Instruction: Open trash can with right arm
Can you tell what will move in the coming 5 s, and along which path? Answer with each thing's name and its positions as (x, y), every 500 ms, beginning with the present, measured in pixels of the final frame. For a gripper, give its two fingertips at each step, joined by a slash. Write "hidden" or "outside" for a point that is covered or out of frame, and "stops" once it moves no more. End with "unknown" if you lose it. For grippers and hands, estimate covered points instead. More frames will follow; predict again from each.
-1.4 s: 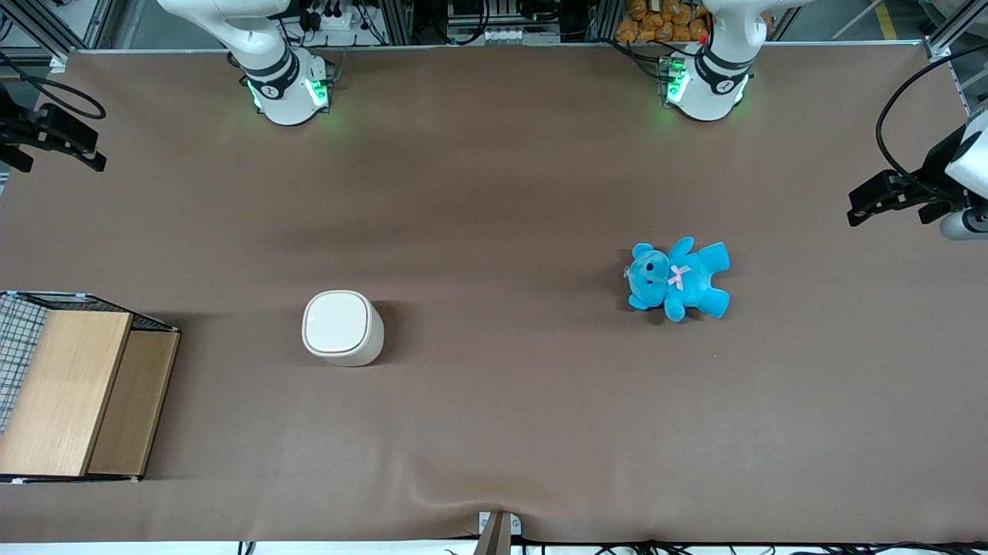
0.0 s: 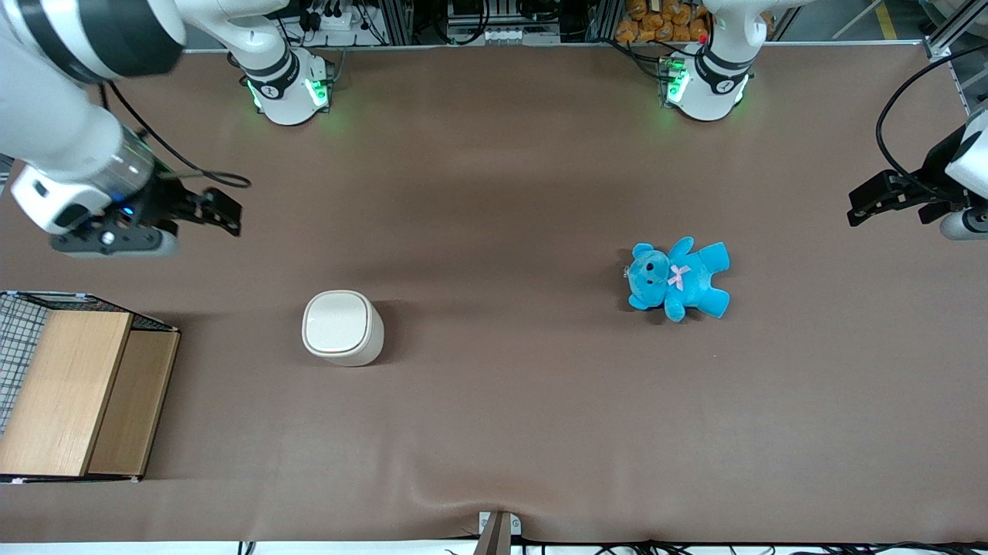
gripper: (178, 231)/(236, 230) (242, 269)/(273, 269) (294, 288)/(295, 288) (309, 306)/(310, 306) (316, 318)/(317, 318) (314, 320)/(315, 320) (310, 323)/(310, 323) (310, 323)/(310, 323) (309, 324)/(309, 324) (285, 320)/(318, 322) (210, 280)/(269, 283)

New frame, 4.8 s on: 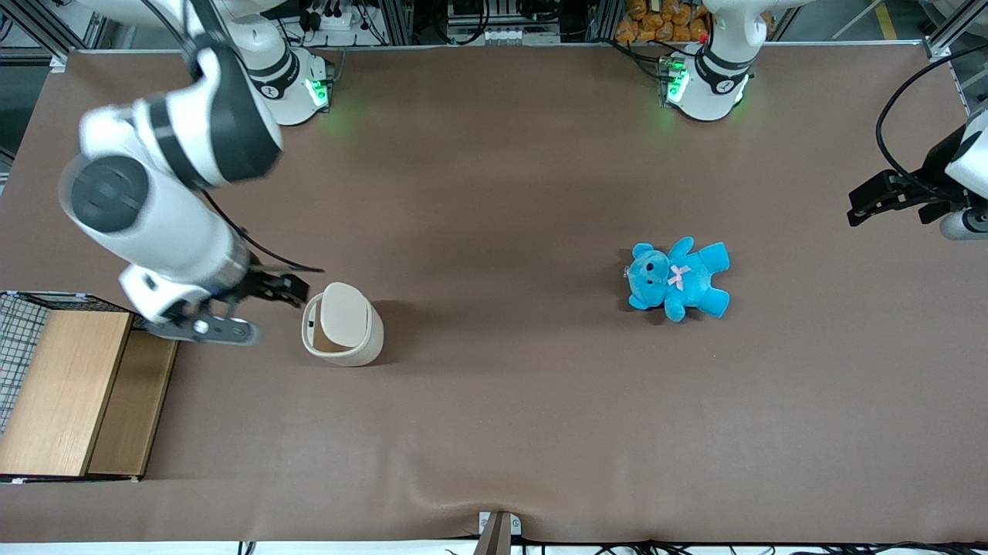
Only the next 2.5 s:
gripper: (243, 297)/(298, 302) (139, 250)/(202, 251) (36, 198)/(104, 197) (67, 174)/(127, 175) (64, 168)/(124, 169) (53, 165)/(116, 167)

